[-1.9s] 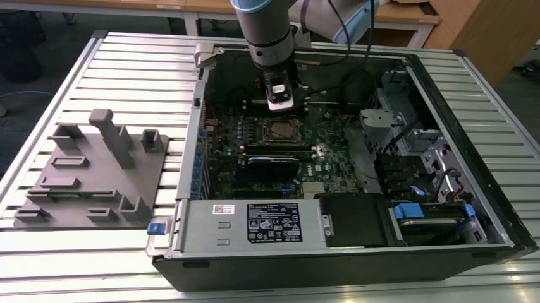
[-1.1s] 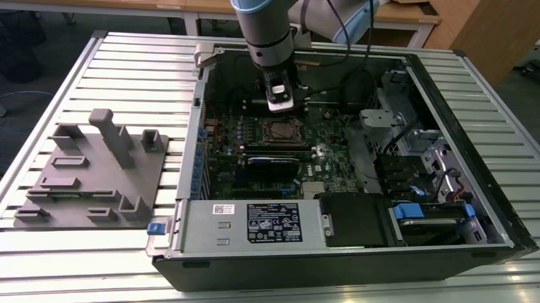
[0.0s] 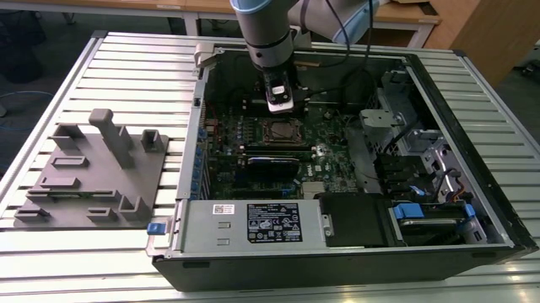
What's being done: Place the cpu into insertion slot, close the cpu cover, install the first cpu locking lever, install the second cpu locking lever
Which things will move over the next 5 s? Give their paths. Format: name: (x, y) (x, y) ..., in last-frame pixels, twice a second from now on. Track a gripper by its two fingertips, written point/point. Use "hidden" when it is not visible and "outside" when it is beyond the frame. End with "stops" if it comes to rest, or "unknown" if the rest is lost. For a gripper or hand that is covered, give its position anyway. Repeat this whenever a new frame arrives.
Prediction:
gripper: (287, 121)/(287, 121) (287, 122)/(287, 122) (288, 122)/(288, 122) (288, 122)/(288, 122) (289, 120)/(289, 120) (289, 117)/(289, 117) (290, 114)/(290, 114) (290, 111)/(290, 111) (290, 111)/(290, 111) (289, 112)/(289, 111) (285, 114)/(285, 114)

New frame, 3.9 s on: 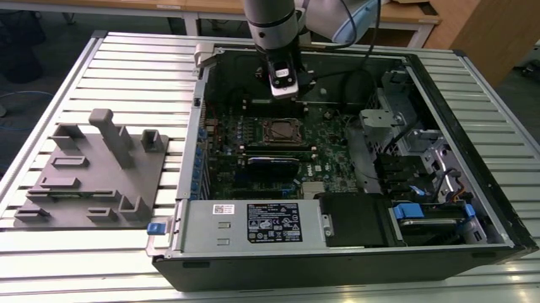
gripper: (290, 111)/(290, 111) (290, 111)/(290, 111) (287, 114)/(286, 114) (281, 116)/(281, 116) (280, 116)/(280, 116) (280, 116)/(280, 116) (280, 116)/(280, 116) (280, 116)/(280, 116) (279, 117)/(279, 117) stops

